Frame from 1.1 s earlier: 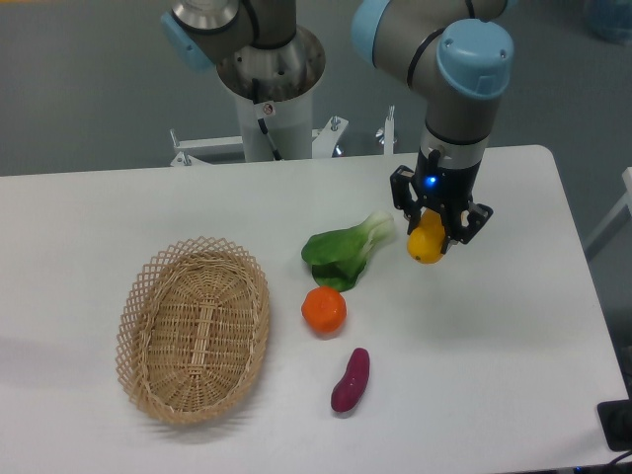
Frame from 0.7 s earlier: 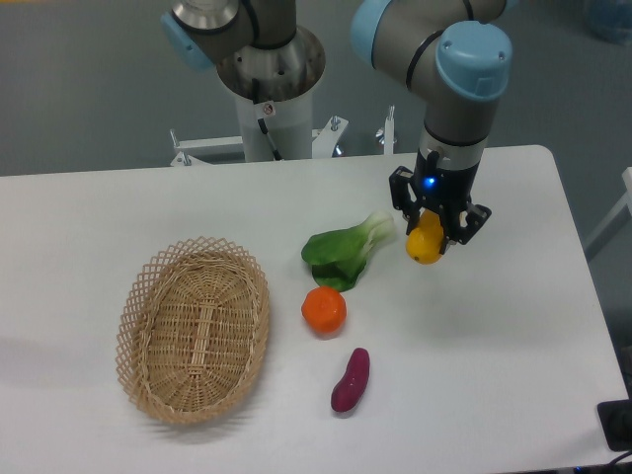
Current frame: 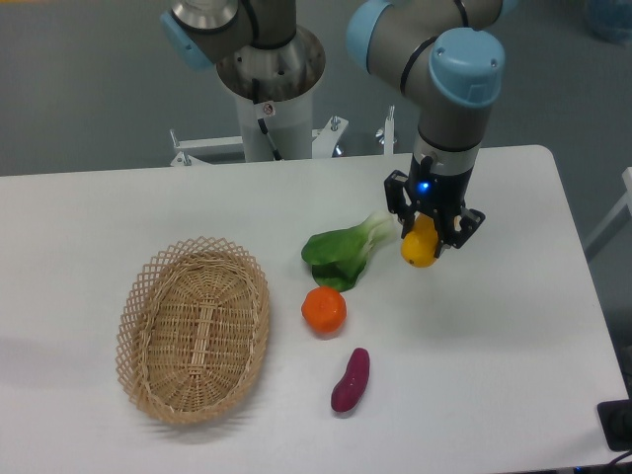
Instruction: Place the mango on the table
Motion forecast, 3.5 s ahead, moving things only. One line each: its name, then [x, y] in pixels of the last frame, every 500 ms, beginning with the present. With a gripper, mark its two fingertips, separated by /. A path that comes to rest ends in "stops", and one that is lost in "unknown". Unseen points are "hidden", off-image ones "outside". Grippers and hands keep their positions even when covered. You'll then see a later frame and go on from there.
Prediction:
yellow mango: [423, 241] [423, 274] [420, 306] [405, 307] stops
gripper: [434, 251]/[408, 237] [435, 285]/[409, 272] [437, 319]/[413, 308] [412, 317]/[390, 306] [406, 314]/[384, 302] [418, 318]/[375, 295] [433, 324]/[384, 302] [447, 319]/[396, 296]

